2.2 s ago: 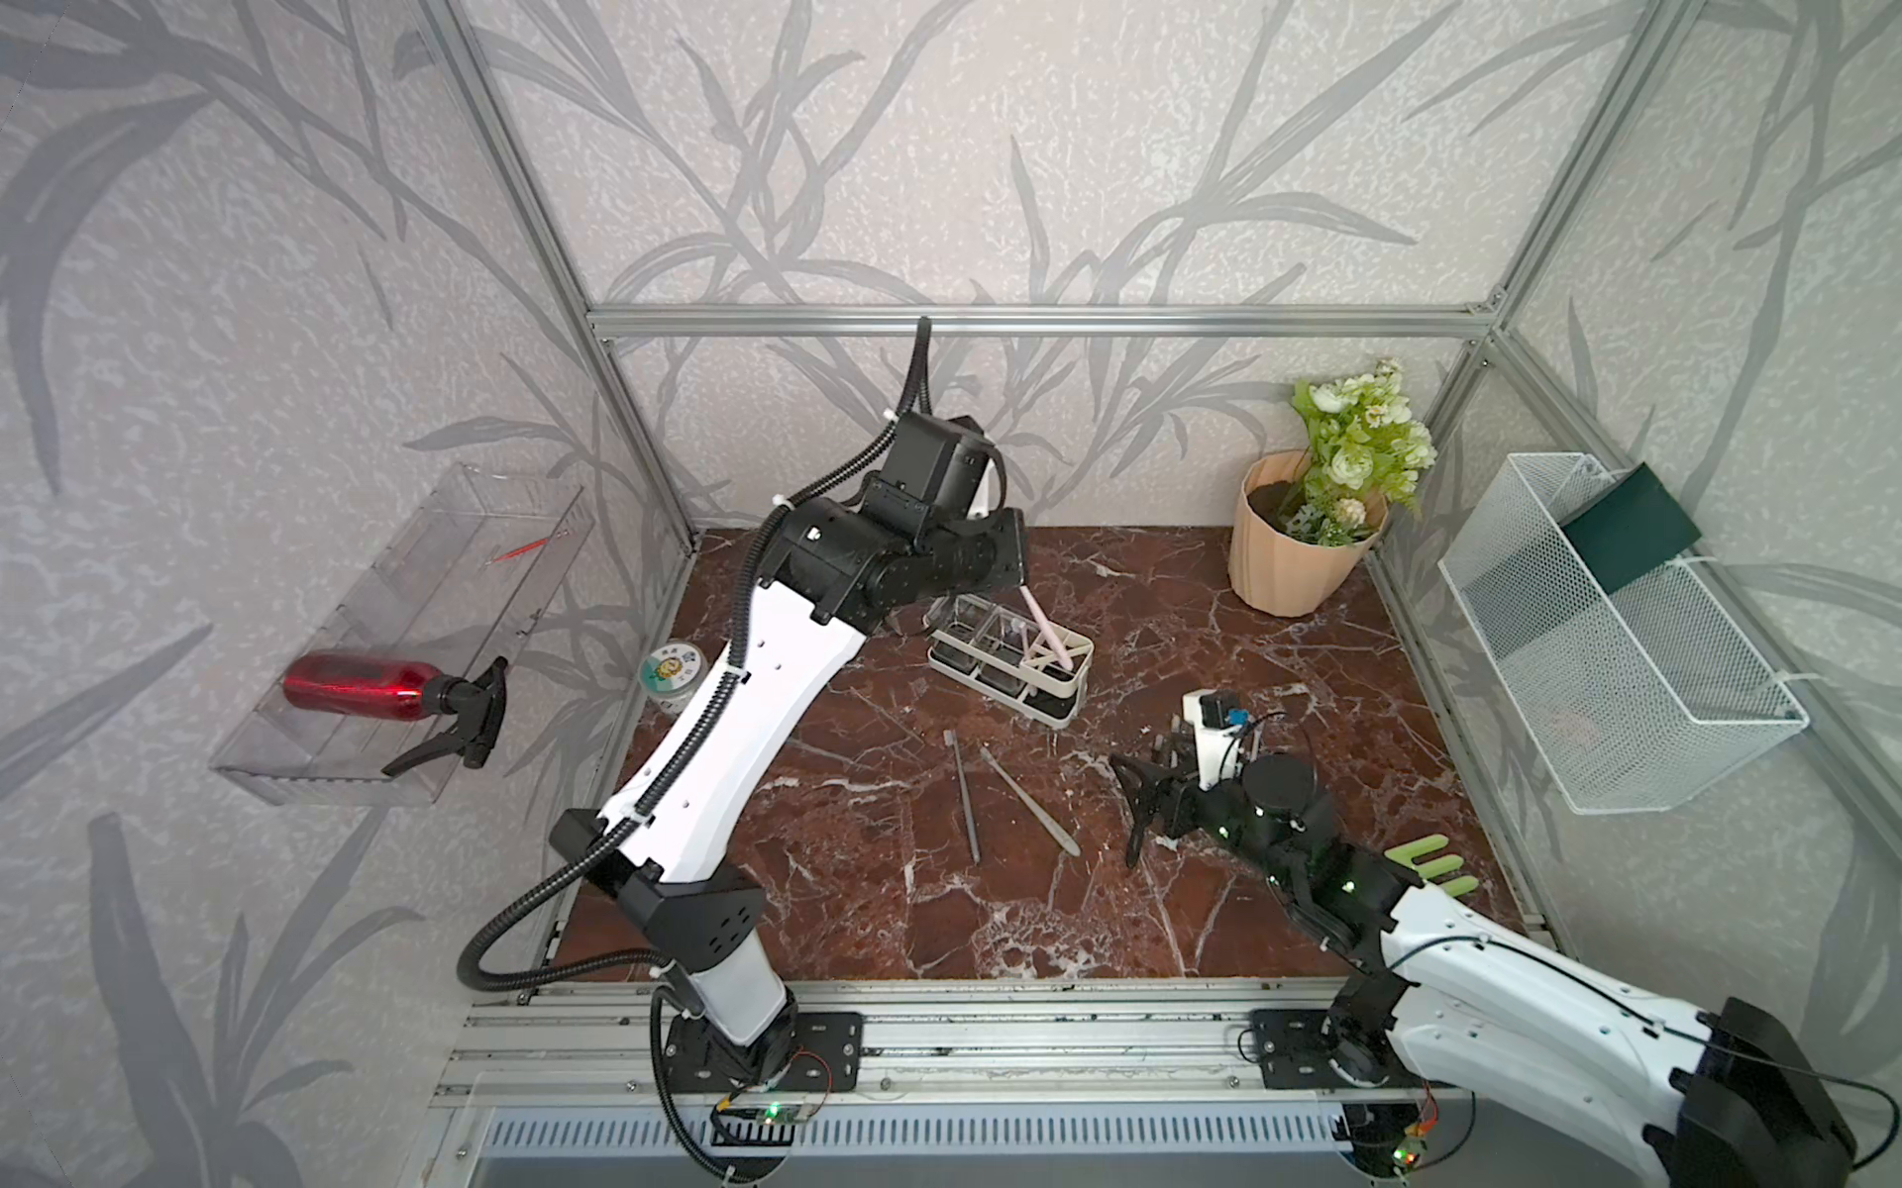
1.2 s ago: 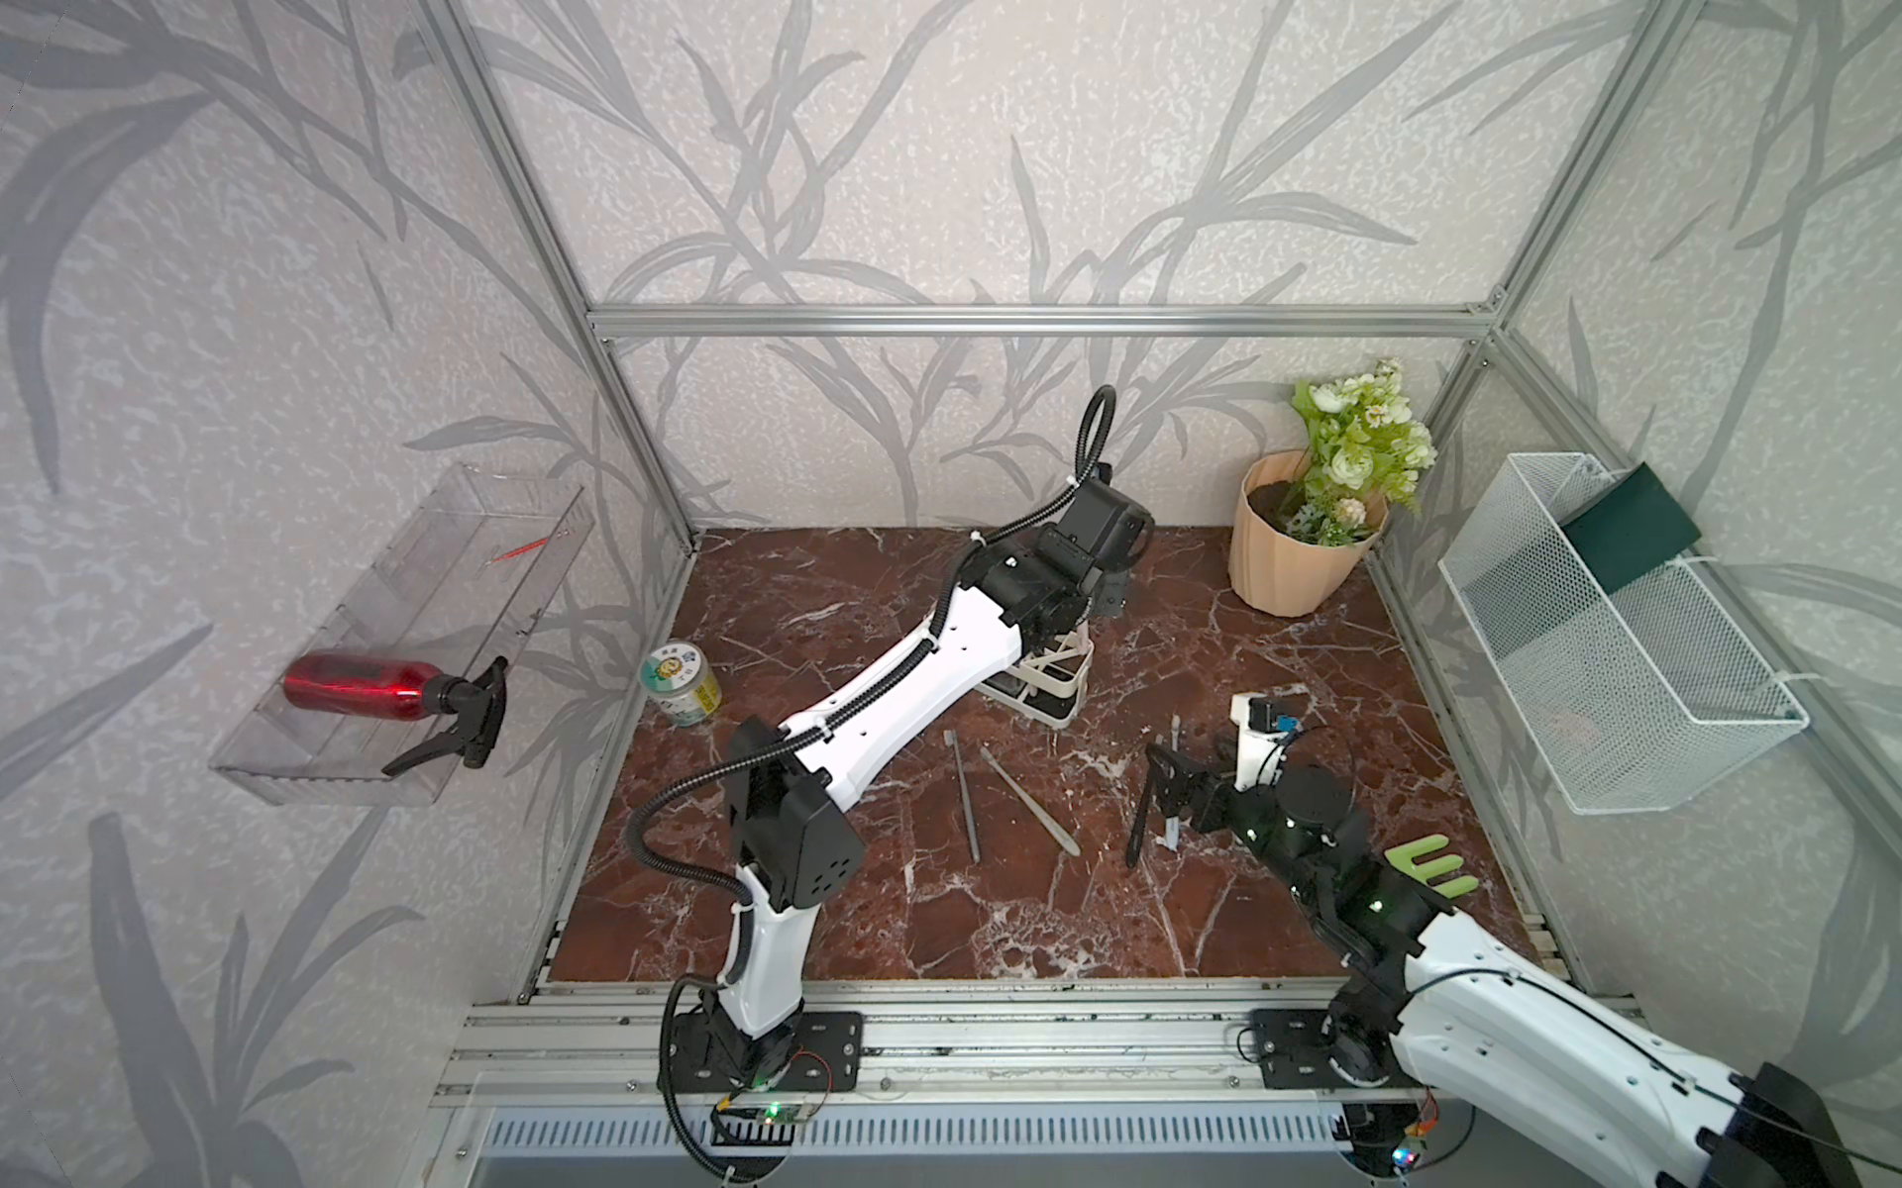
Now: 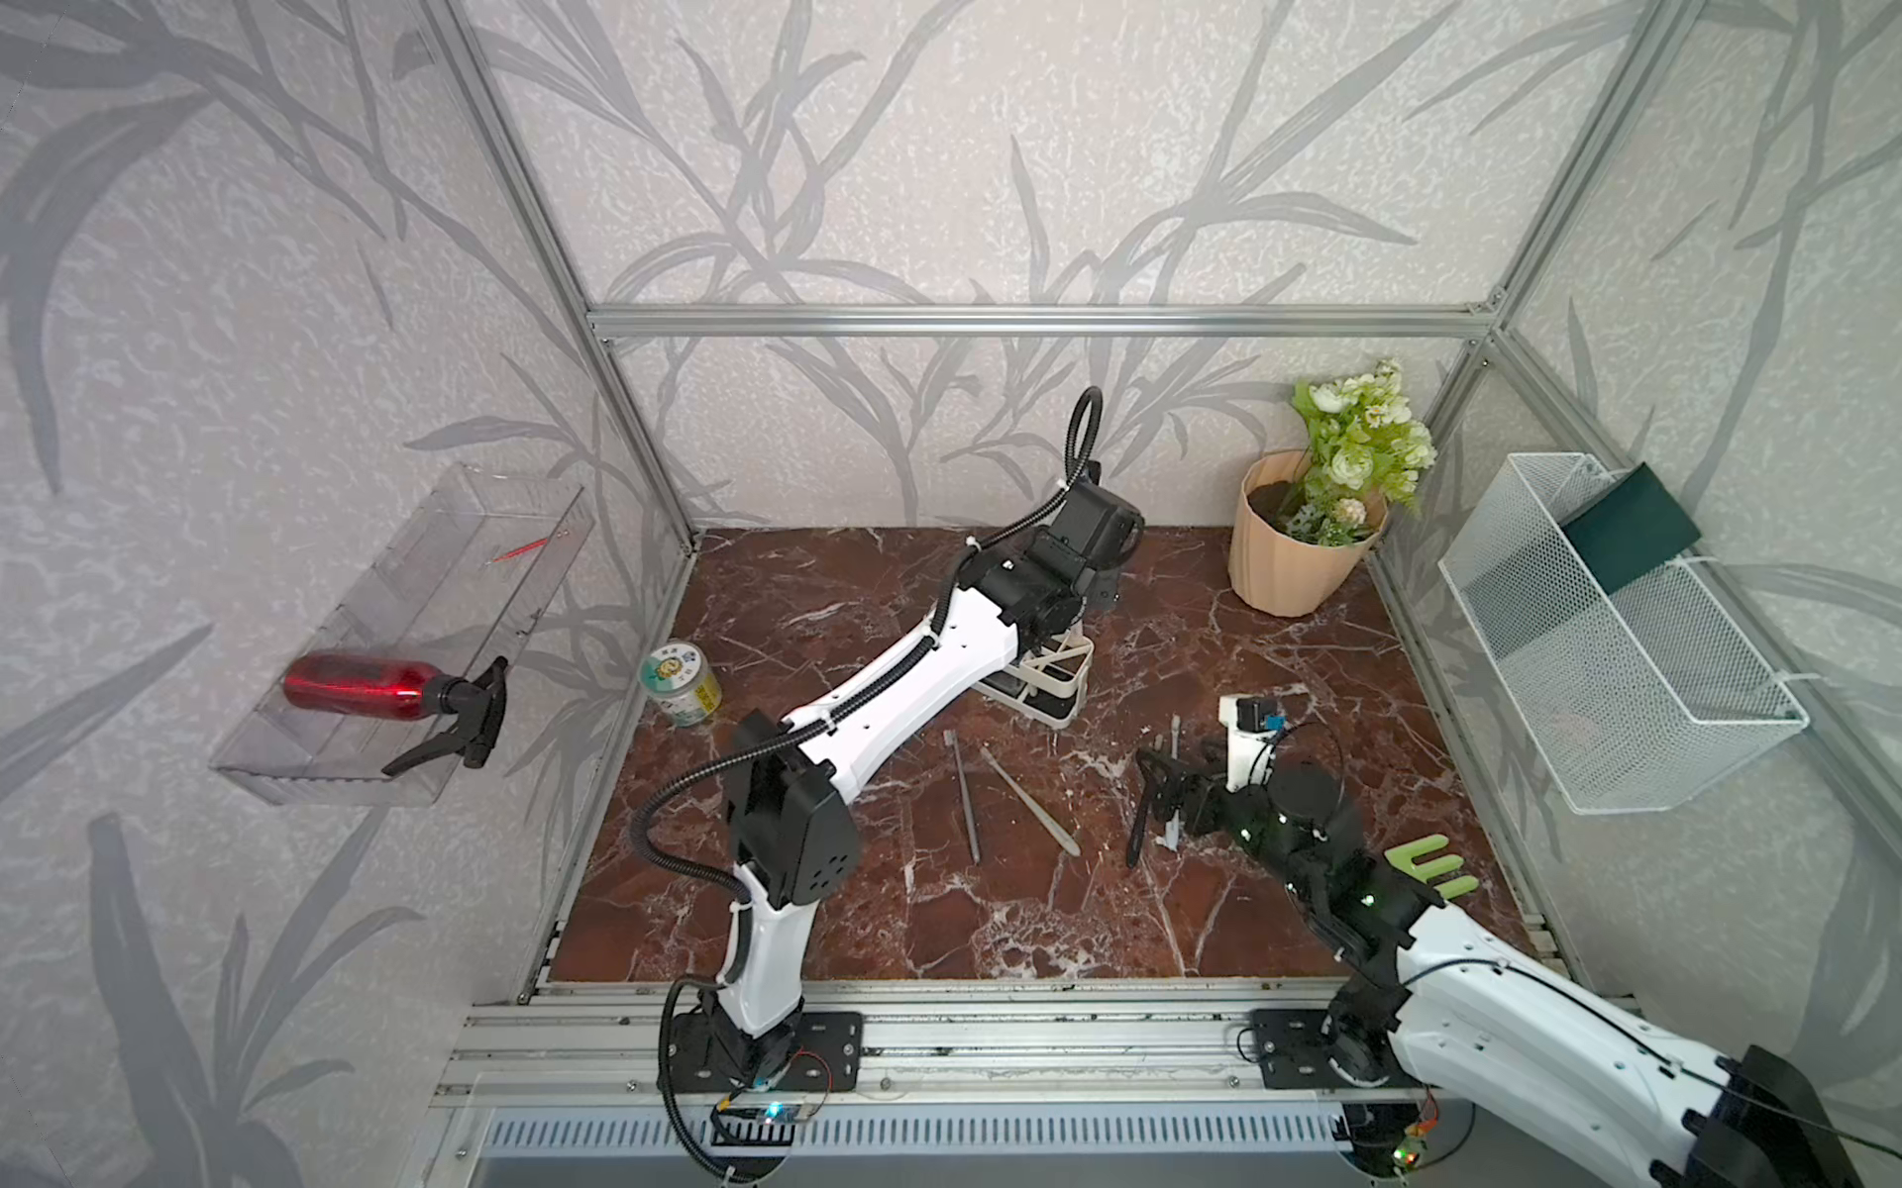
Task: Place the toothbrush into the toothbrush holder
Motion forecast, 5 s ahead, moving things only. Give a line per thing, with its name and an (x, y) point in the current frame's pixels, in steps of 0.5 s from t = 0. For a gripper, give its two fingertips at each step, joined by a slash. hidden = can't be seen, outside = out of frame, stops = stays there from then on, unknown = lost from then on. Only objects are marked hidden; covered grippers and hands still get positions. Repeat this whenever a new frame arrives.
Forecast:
robot's left gripper: (1074, 557)/(1079, 557) (1069, 582)/(1074, 583) (1069, 599)/(1074, 600) (1068, 613)/(1072, 613) (1069, 610)/(1073, 610) (1065, 611)/(1076, 612) (1051, 608)/(1096, 612) (1017, 562)/(1074, 560) (914, 685)/(963, 673) (935, 730)/(966, 720) (939, 759)/(958, 753)

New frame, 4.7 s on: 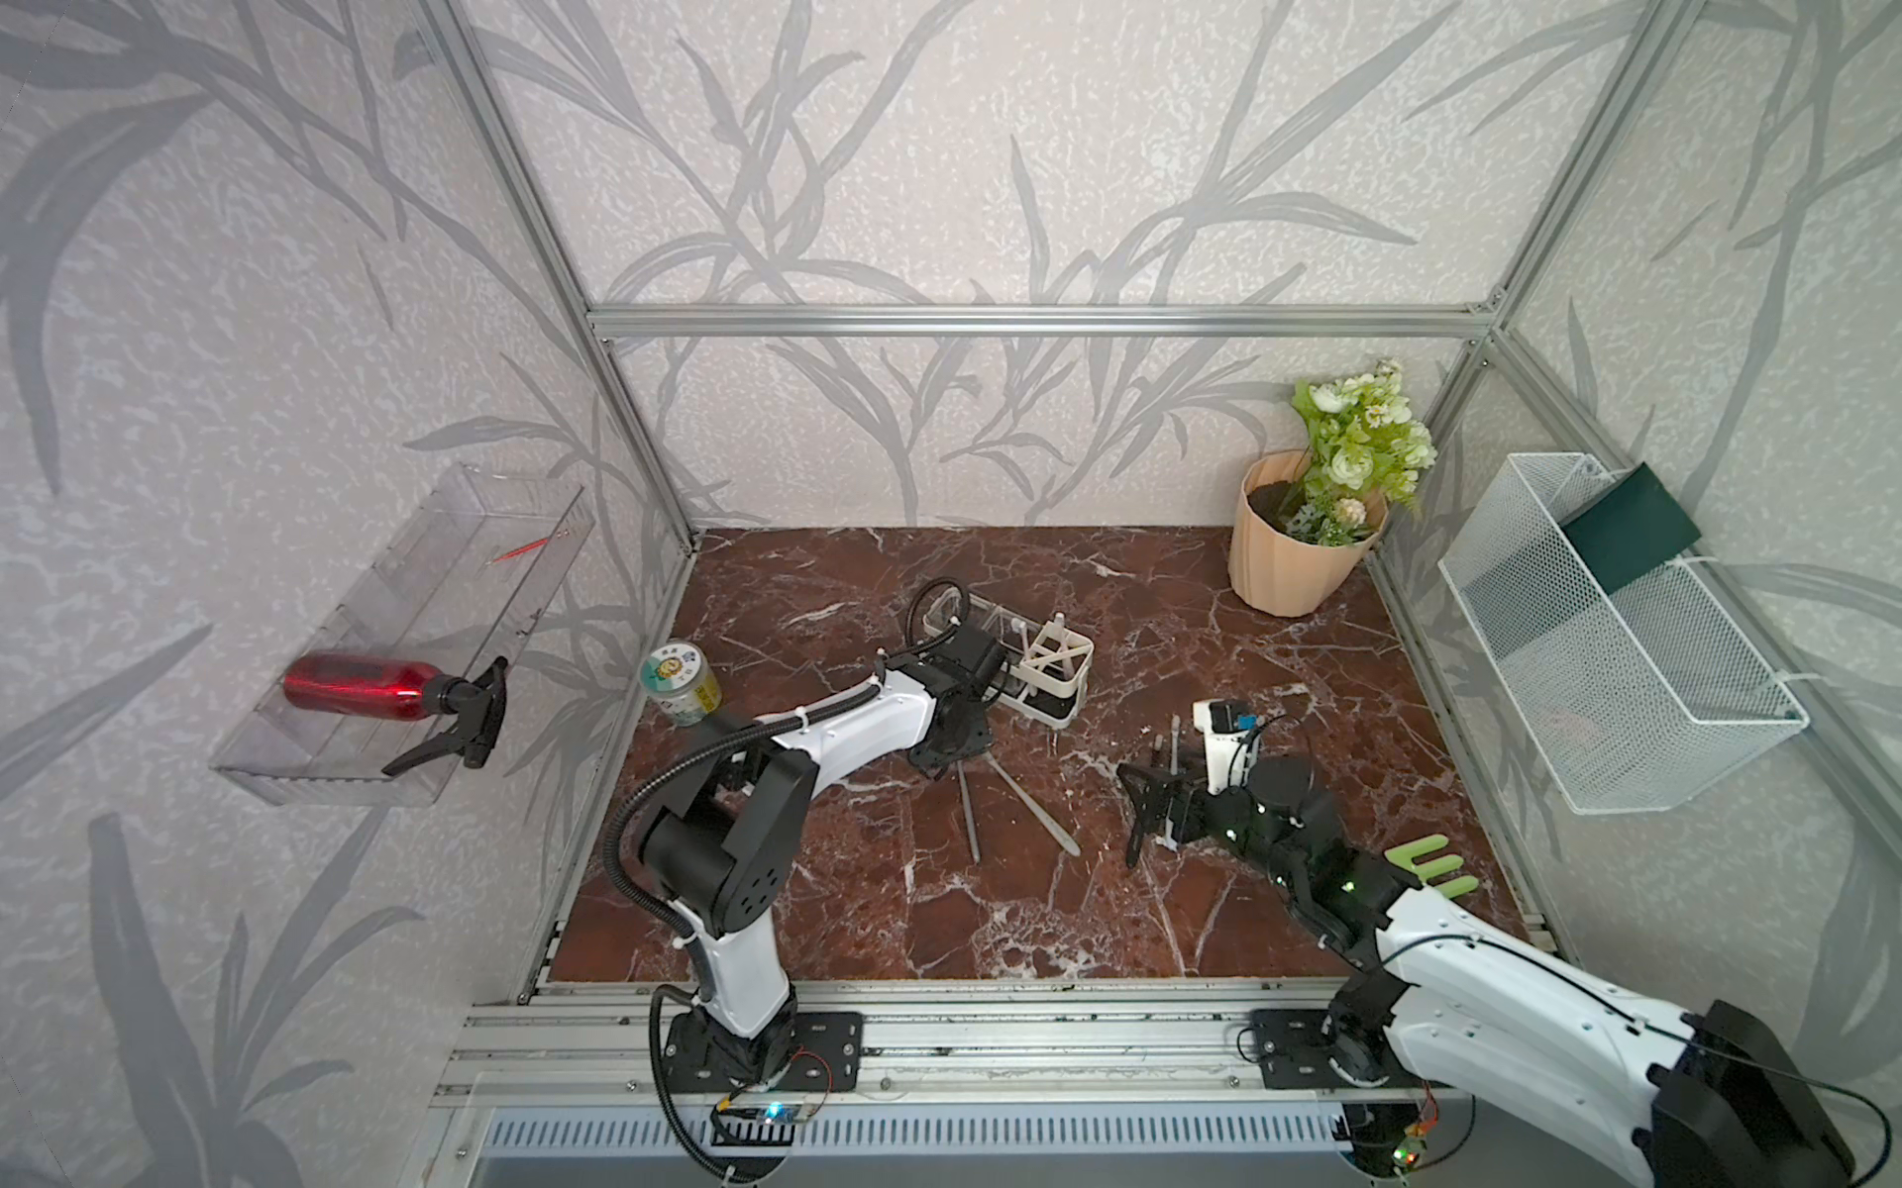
gray toothbrush: (963, 796) (963, 796) (962, 797) (960, 801) (969, 799) (980, 793) (987, 784) stops
robot's left gripper: (939, 750)/(965, 742) (939, 752)/(954, 747) (946, 743)/(948, 743) (941, 750)/(941, 750) (945, 740)/(945, 740) (970, 734)/(971, 734) (971, 722)/(971, 722) (970, 719)/(970, 719) (971, 711)/(972, 711) (973, 711)/(973, 711) (964, 716)/(992, 703)
robot's right gripper: (1123, 768)/(1177, 754) (1121, 768)/(1175, 754) (1121, 768)/(1174, 753) (1109, 771)/(1160, 755) (1057, 799)/(1099, 771) (1003, 842)/(1028, 814) (996, 837)/(1011, 821) stops

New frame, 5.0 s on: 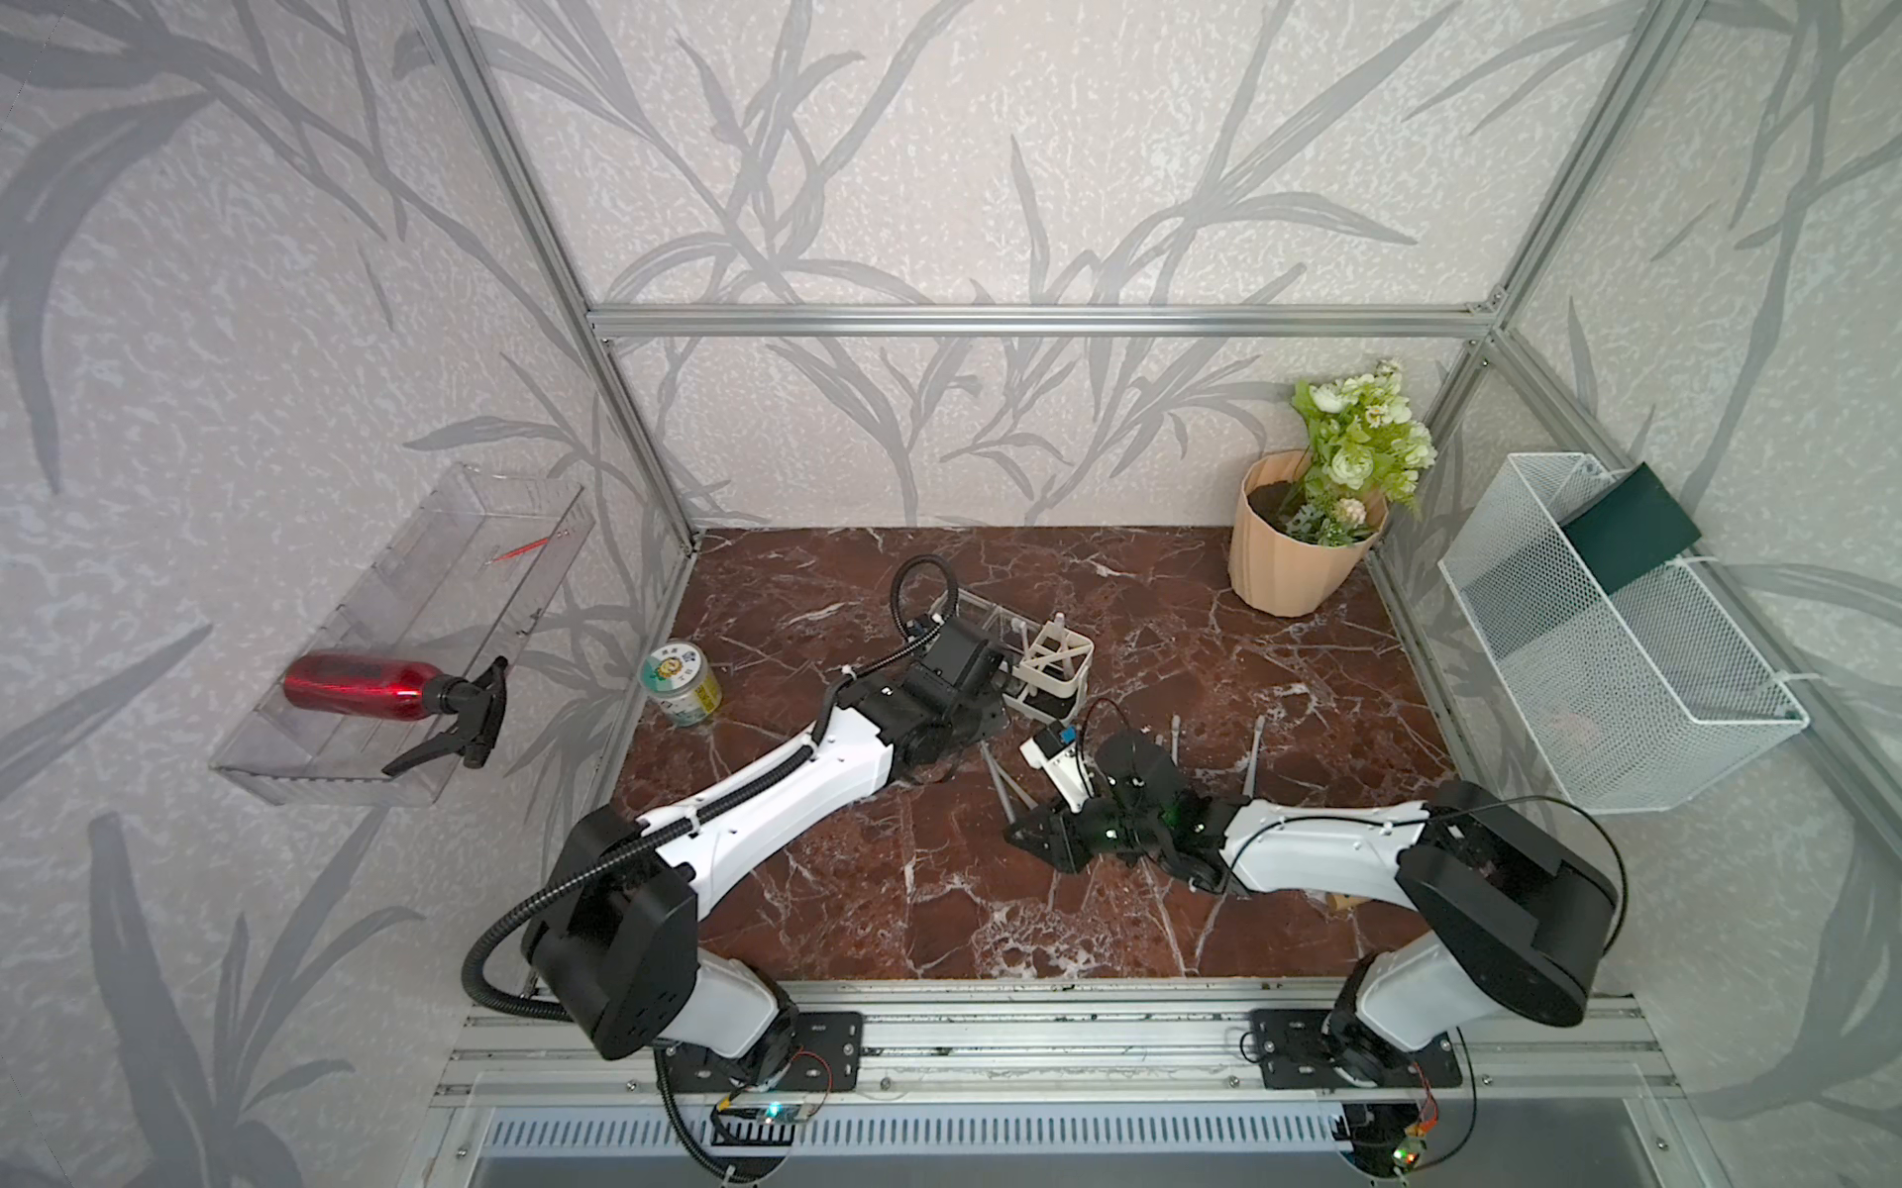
robot's left gripper: (964, 716)/(992, 703) (906, 695)/(937, 679) (908, 724)/(936, 705) (903, 696)/(925, 673) (925, 701)/(945, 678) (936, 697)/(958, 675) (950, 719)/(972, 703) (956, 721)/(968, 713) stops

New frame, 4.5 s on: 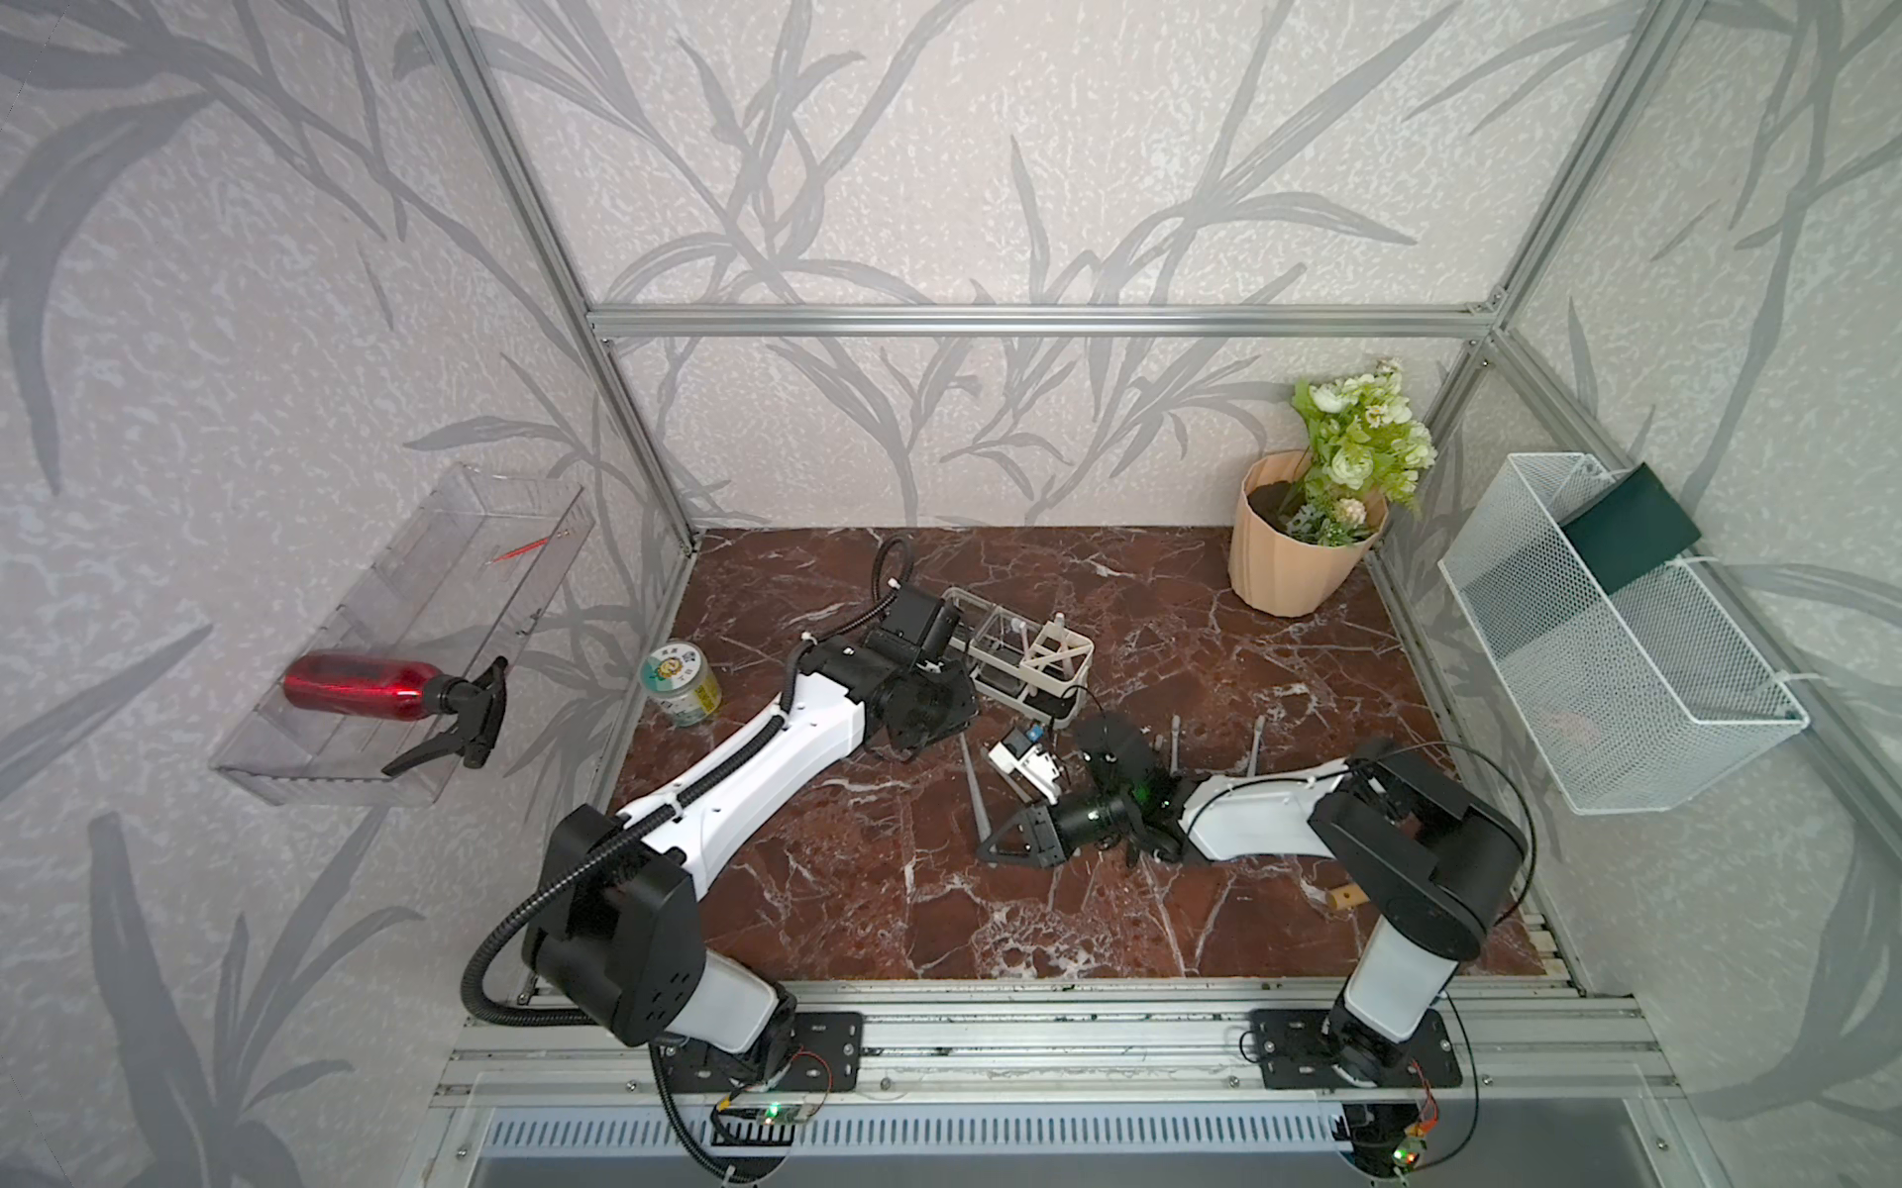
gray toothbrush: (972, 775) (967, 769) (962, 763) (983, 712) (1020, 646) (1050, 629) hidden hidden hidden hidden hidden
robot's left gripper: (956, 721)/(966, 716) (951, 722)/(956, 720) (945, 702)/(949, 701) (959, 624)/(964, 623) (1011, 545)/(1017, 544) (1047, 518)/(1053, 518) (1048, 511)/(1054, 511) (1040, 526)/(1046, 526) (1045, 545)/(1050, 545) (1047, 550)/(1051, 549) (1043, 575)/(1048, 575)
robot's right gripper: (980, 858)/(982, 857) (983, 858)/(984, 856) (990, 836)/(997, 830) (1045, 791)/(1071, 773) (1114, 757)/(1168, 741) (1128, 751)/(1185, 740) (1126, 750)/(1181, 739) stops

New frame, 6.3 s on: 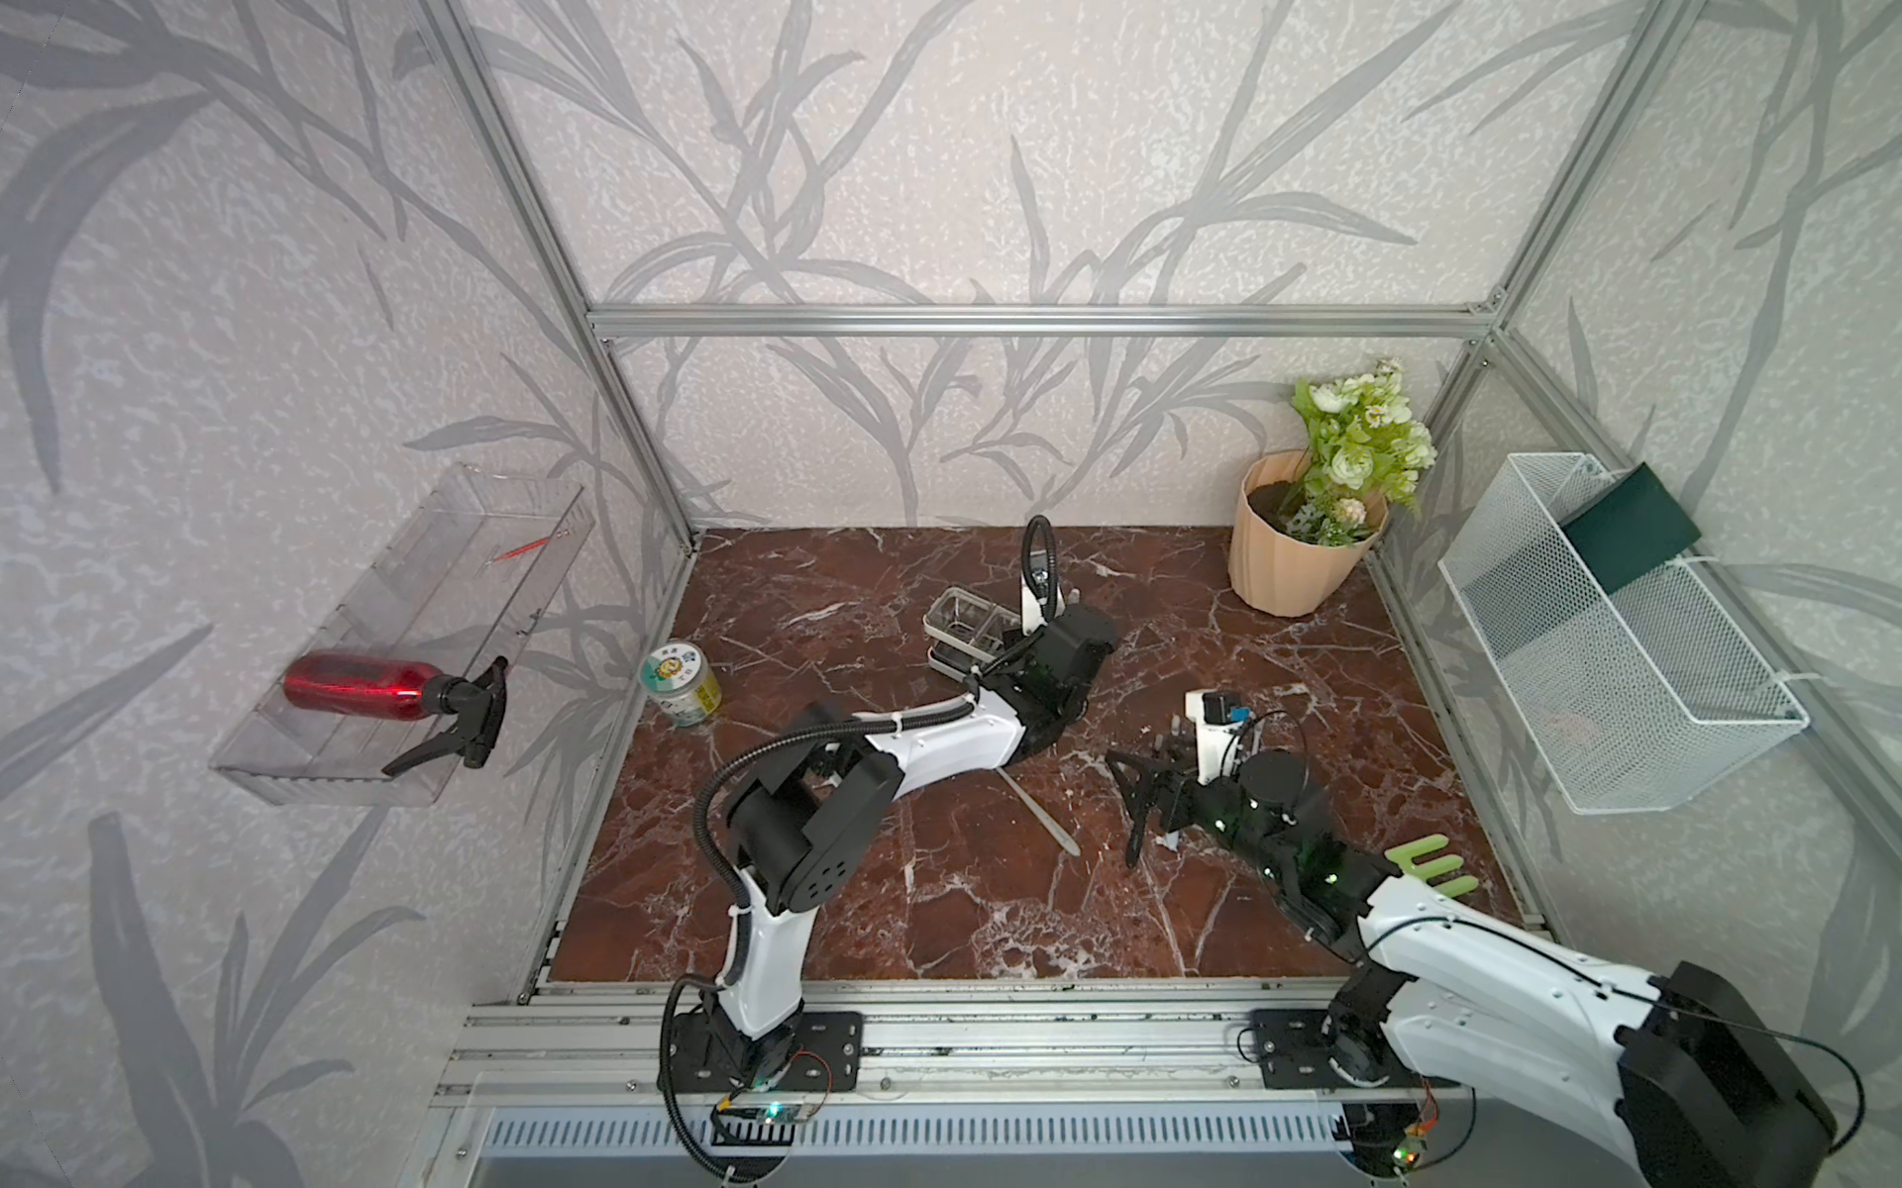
robot's left gripper: (1037, 597)/(1041, 596) (1029, 599)/(1046, 596) (1026, 584)/(1072, 580) (972, 555)/(1050, 546) (903, 674)/(977, 656) (927, 746)/(984, 715) (956, 769)/(994, 740) (962, 768)/(991, 742) (965, 766)/(988, 745) stops

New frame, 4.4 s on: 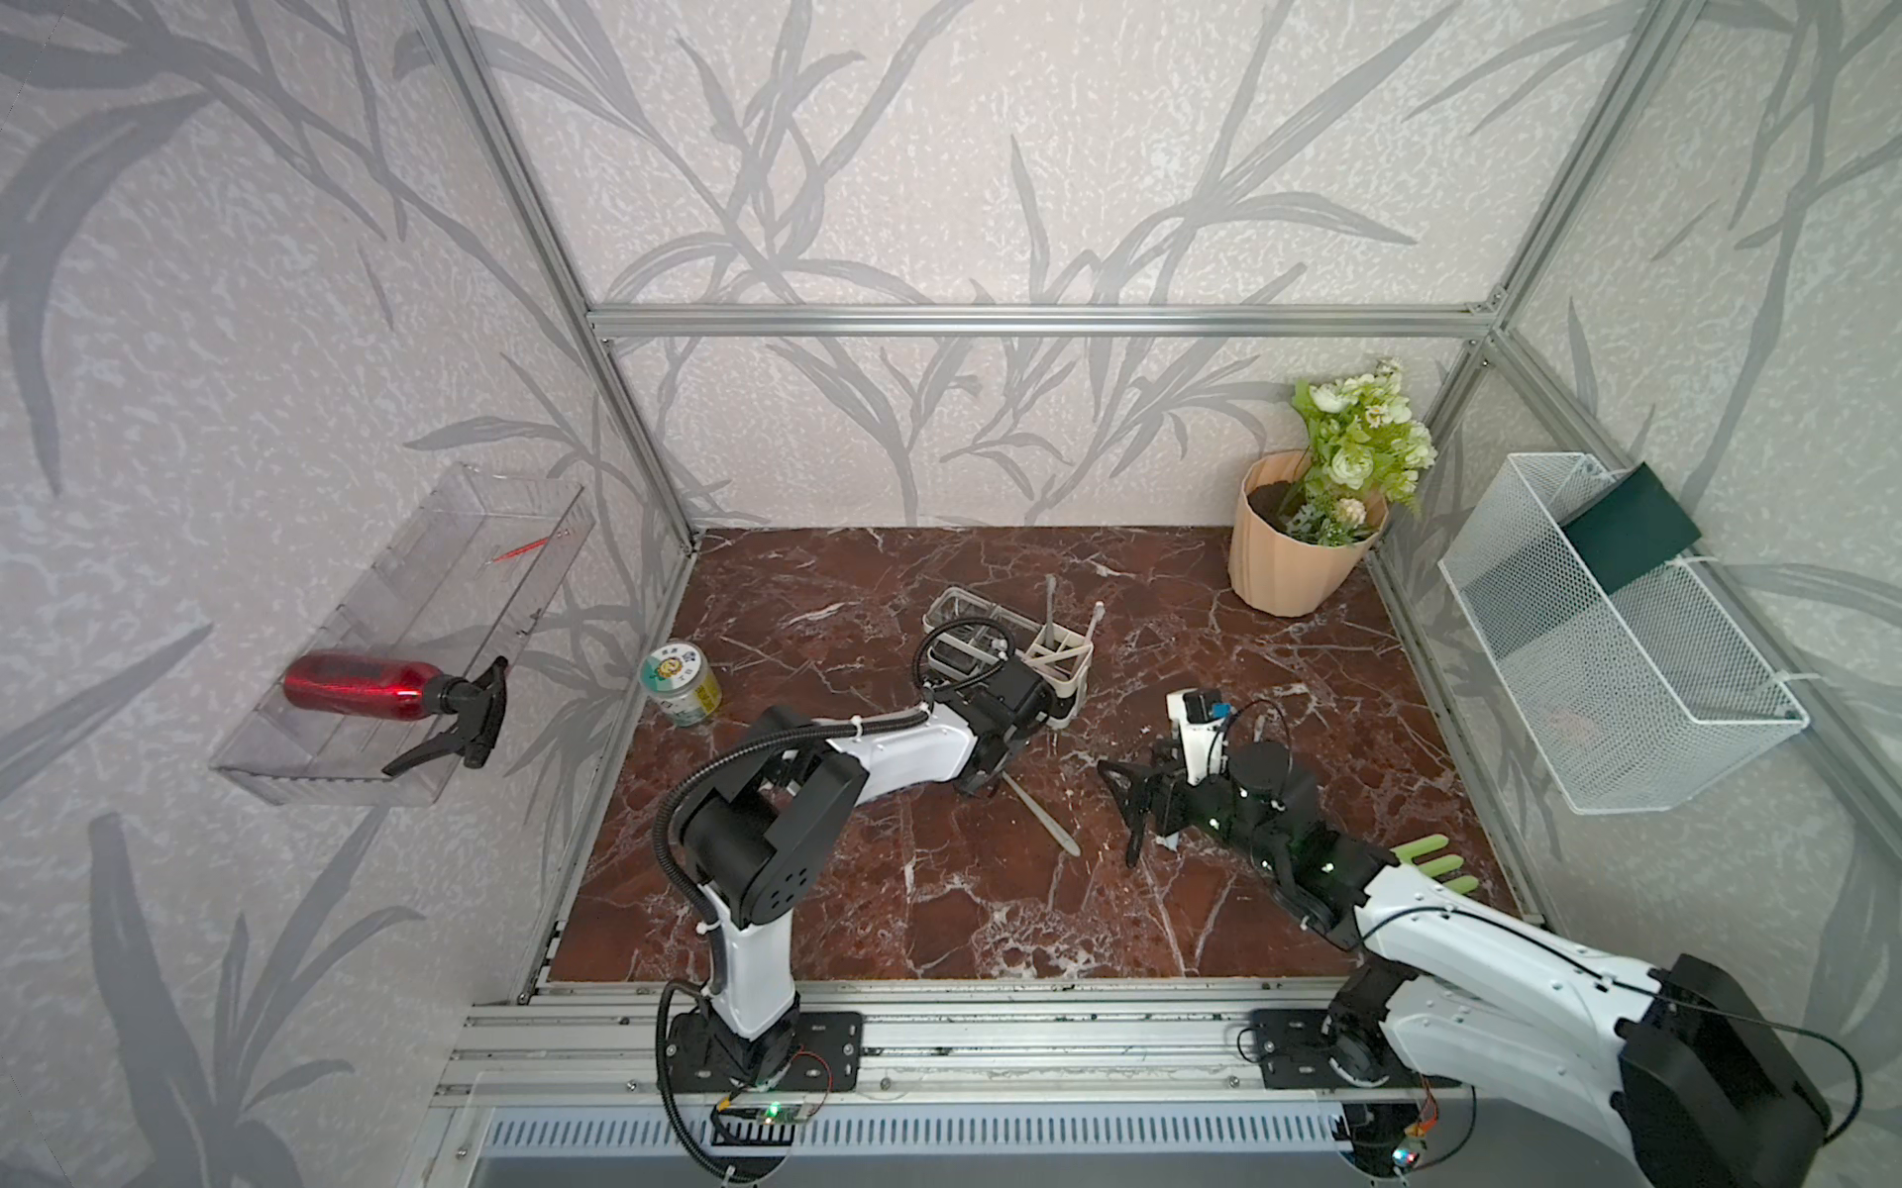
beige toothbrush: (1031, 802) (1031, 802) (1031, 802) (1017, 809) (1007, 814) (1007, 814) (1003, 817) (997, 822) (991, 824) stops
robot's left gripper: (975, 755)/(991, 740) (976, 756)/(986, 748) (977, 756)/(983, 751) (968, 757)/(971, 755) (943, 770)/(967, 753) (957, 773)/(972, 762) (961, 774)/(969, 768) (962, 772)/(965, 770) (947, 754)/(949, 753) (949, 749)/(950, 749) (931, 768)/(953, 754)
robot's right gripper: (1101, 766)/(1151, 746) (1100, 767)/(1150, 747) (1100, 767)/(1150, 747) (1098, 769)/(1147, 748) (1096, 772)/(1145, 752) (1095, 773)/(1144, 753) (1091, 773)/(1139, 752) (1089, 776)/(1136, 755) (1060, 791)/(1103, 764) (1014, 830)/(1051, 794) (1013, 826)/(1050, 789)

